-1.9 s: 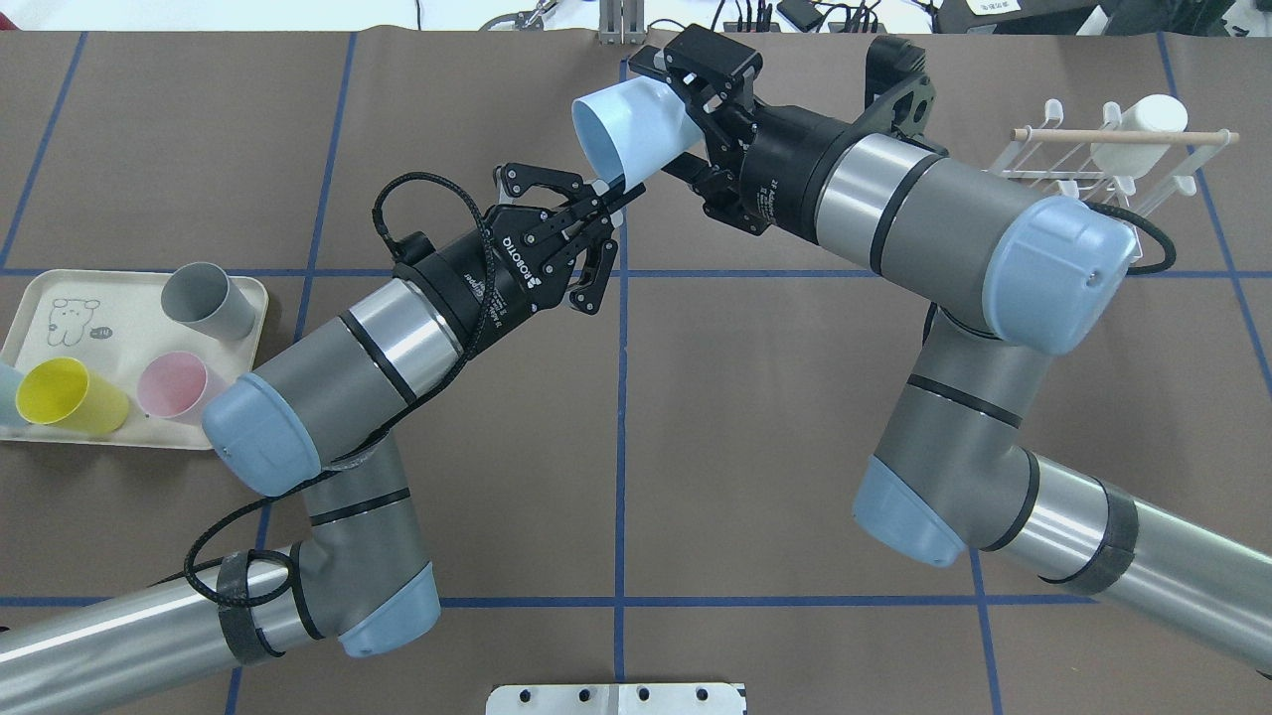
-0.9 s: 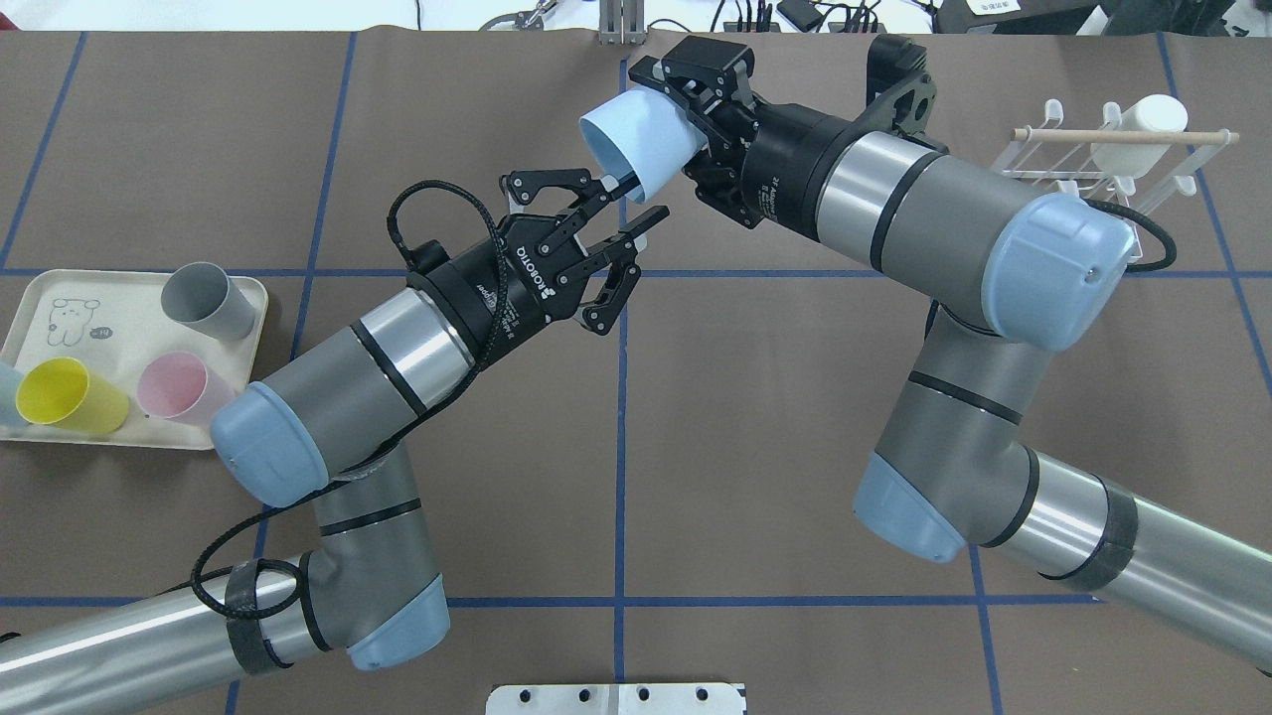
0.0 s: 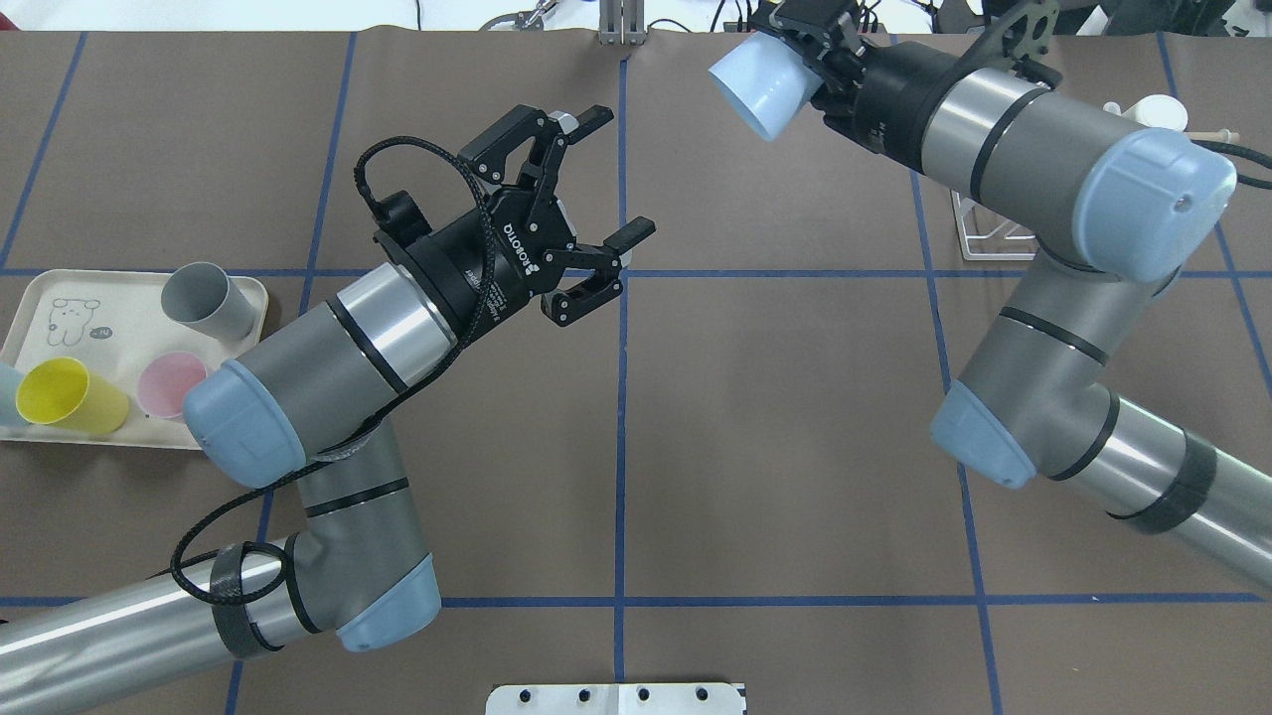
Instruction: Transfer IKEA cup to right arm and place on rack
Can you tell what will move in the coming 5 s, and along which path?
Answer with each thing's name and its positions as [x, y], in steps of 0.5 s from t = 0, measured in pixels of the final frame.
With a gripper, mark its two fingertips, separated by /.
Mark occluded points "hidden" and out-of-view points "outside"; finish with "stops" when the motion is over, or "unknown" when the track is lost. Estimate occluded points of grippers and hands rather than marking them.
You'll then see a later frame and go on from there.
light blue cup: [765, 83] [991, 82] [1220, 83] [1229, 107] [1226, 132] [1225, 151] [1230, 153] [1226, 158] [1216, 164] [1179, 190] [1161, 203]
robot's left gripper: [648, 216]/[610, 115] [615, 197]/[613, 113] [523, 177]/[546, 113] [484, 184]/[513, 131] [483, 184]/[512, 132] [484, 186]/[513, 133] [488, 194]/[518, 142] [489, 195]/[519, 143] [489, 196]/[519, 144] [488, 197]/[519, 145] [465, 189]/[498, 139]
robot's right gripper: [766, 19]/[793, 71] [998, 19]/[1041, 45] [1210, 34]/outside [1238, 66]/outside [1211, 98]/outside [1192, 123]/[1254, 120] [1199, 123]/[1262, 120] [1194, 132]/[1257, 129] [1182, 137]/[1245, 134] [1168, 132]/[1253, 127] [1146, 106]/[1224, 108]

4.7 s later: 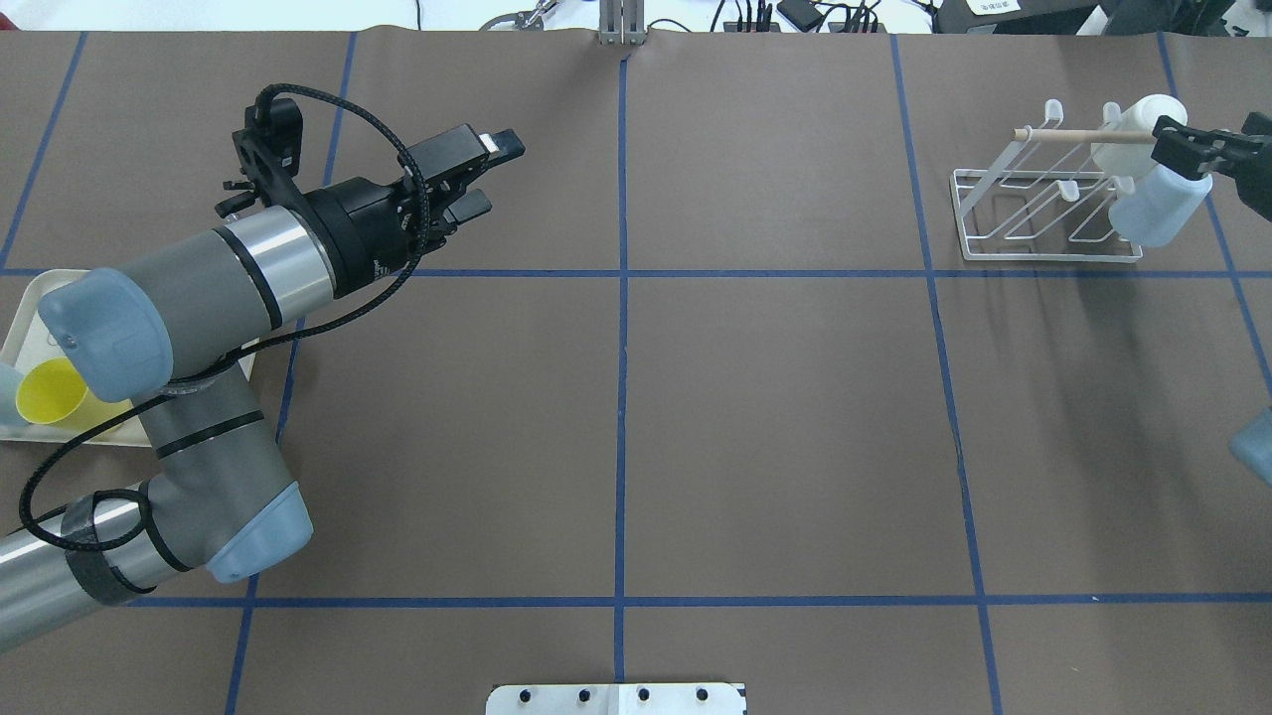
robot's left gripper: [487, 196]/[518, 144] [413, 186]/[451, 142] [219, 245]/[271, 231] [104, 291]/[169, 295] [111, 298]/[181, 304] [123, 289]/[191, 302] [120, 291]/[188, 306] [125, 289]/[191, 303] [138, 289]/[193, 300] [151, 288]/[197, 297] [169, 291]/[188, 294]
robot's right gripper: [1162, 122]/[1245, 119] [1137, 94]/[1215, 99] [1067, 97]/[1136, 116] [960, 131]/[1020, 157] [917, 147]/[976, 174] [905, 156]/[963, 183] stops

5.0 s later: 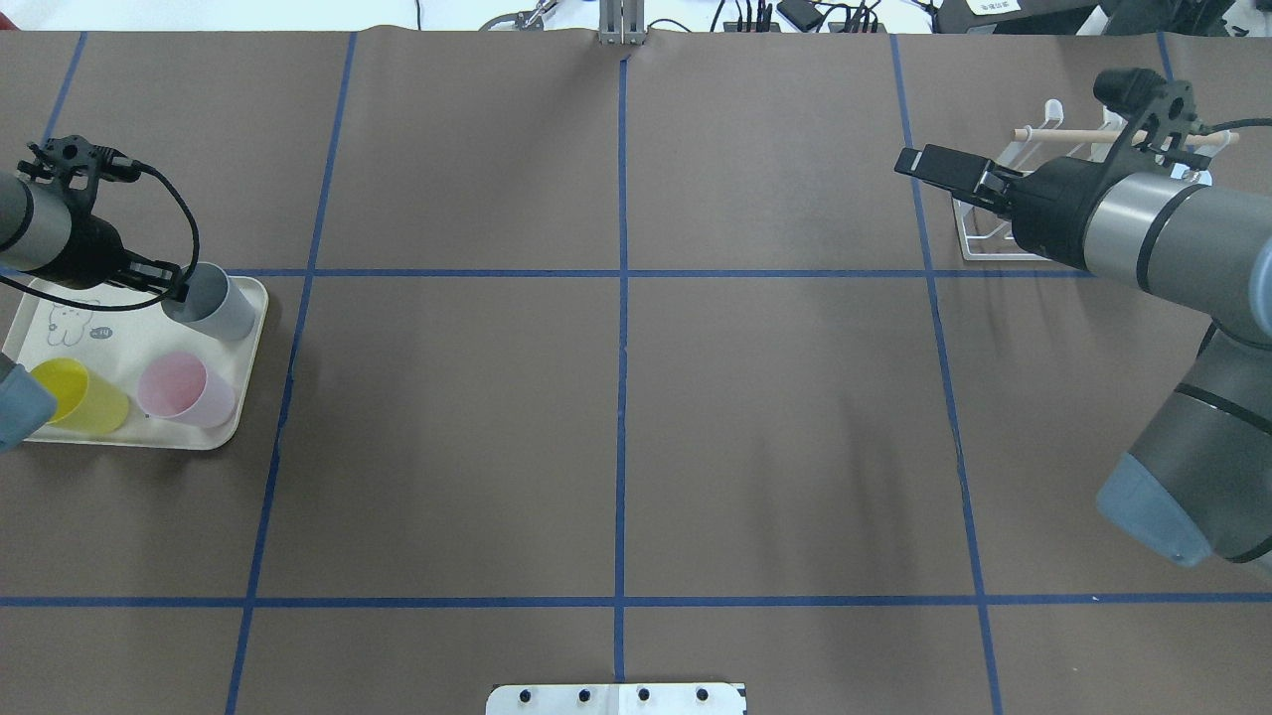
grey cup: [209, 302] [156, 234] [141, 155] [252, 43] [387, 37] [479, 44] [532, 40] [572, 44] [602, 58] [631, 86] [648, 101]
robot's left gripper: [169, 291]/[188, 294] [139, 256]/[141, 256] [84, 148]/[85, 148] [214, 59]/[215, 58] [371, 76]/[371, 74] [470, 95]/[469, 92] [526, 91]/[525, 89] [571, 95]/[570, 93] [597, 111]/[596, 108] [627, 139]/[626, 137] [646, 156]/[645, 153]
robot's right gripper: [902, 161]/[961, 188] [902, 161]/[960, 187] [896, 156]/[951, 186] [878, 134]/[928, 176] [862, 119]/[904, 174] [795, 110]/[827, 180] [721, 70]/[746, 158] [677, 72]/[701, 163] stops

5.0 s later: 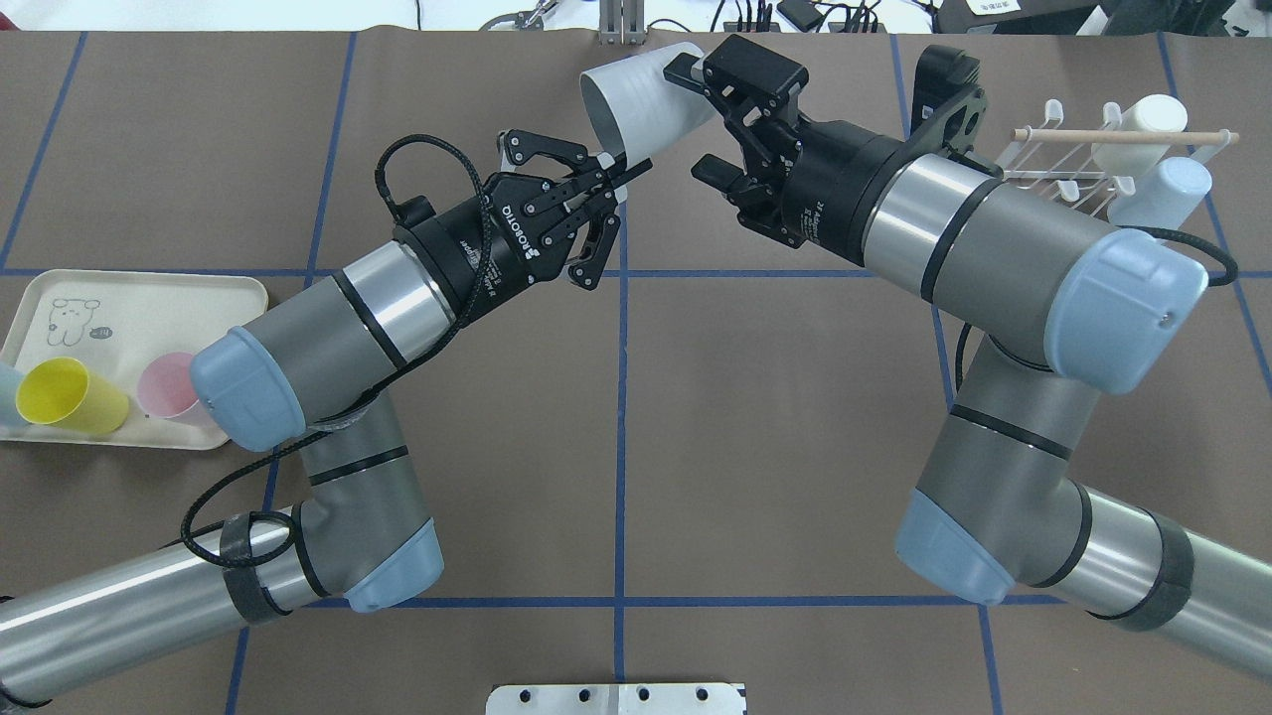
grey cup: [648, 101] [658, 116] [668, 129] [677, 135] [688, 128] [748, 62] [878, 84] [998, 80] [1062, 83] [1127, 97] [1161, 122]
robot's left gripper: [646, 156]/[645, 153] [654, 167]/[653, 165] [668, 180]/[667, 177] [679, 186]/[678, 184] [688, 209]/[667, 163] [681, 237]/[637, 134] [632, 221]/[630, 142] [551, 132]/[589, 74] [383, 13]/outside outside [4, 68]/[78, 93]
robot's right gripper: [675, 71]/[699, 161] [675, 72]/[700, 161] [675, 72]/[700, 161] [674, 77]/[696, 158] [677, 75]/[695, 141] [747, 6]/[764, 74] [877, 31]/[909, 76] [977, 50]/[1024, 77] [1034, 47]/[1092, 62] [1091, 77]/[1158, 78] [1136, 105]/[1205, 101]

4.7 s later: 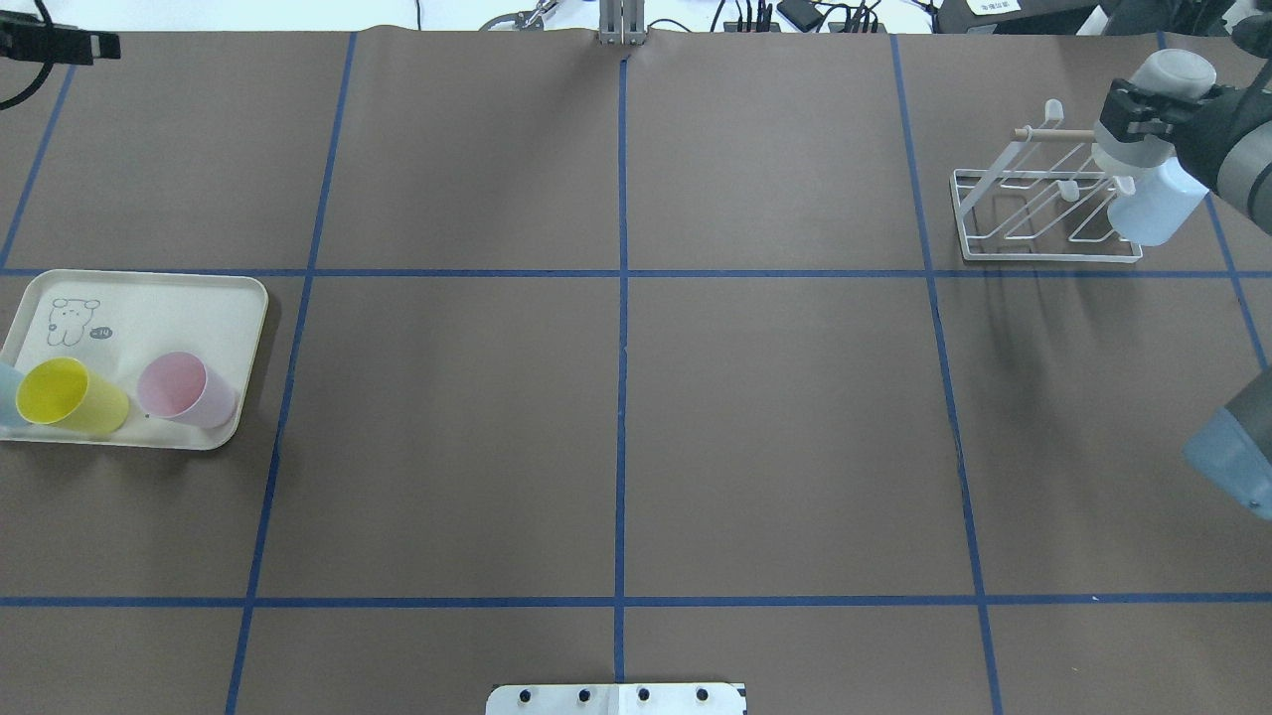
grey cup: [1155, 107] [1165, 133] [1165, 139] [1158, 147] [1150, 158] [1144, 164] [1132, 176] [1106, 197] [1097, 205] stops
robot's left gripper: [39, 29]/[113, 48] outside/[69, 104] outside/[63, 111] outside/[62, 111] outside/[63, 112] outside/[63, 112] outside/[64, 112] outside/[65, 112] outside/[64, 114] outside/[2, 153] outside
robot's right gripper: [1119, 89]/[1188, 87] [1137, 115]/[1204, 112] [1135, 121]/[1199, 117] [1126, 126]/[1190, 123] [1116, 141]/[1179, 137] [1110, 146]/[1172, 141] [1110, 152]/[1172, 147] [1106, 155]/[1182, 150] [1102, 154]/[1187, 145] [1108, 158]/[1190, 147] [1085, 162]/[1158, 162]

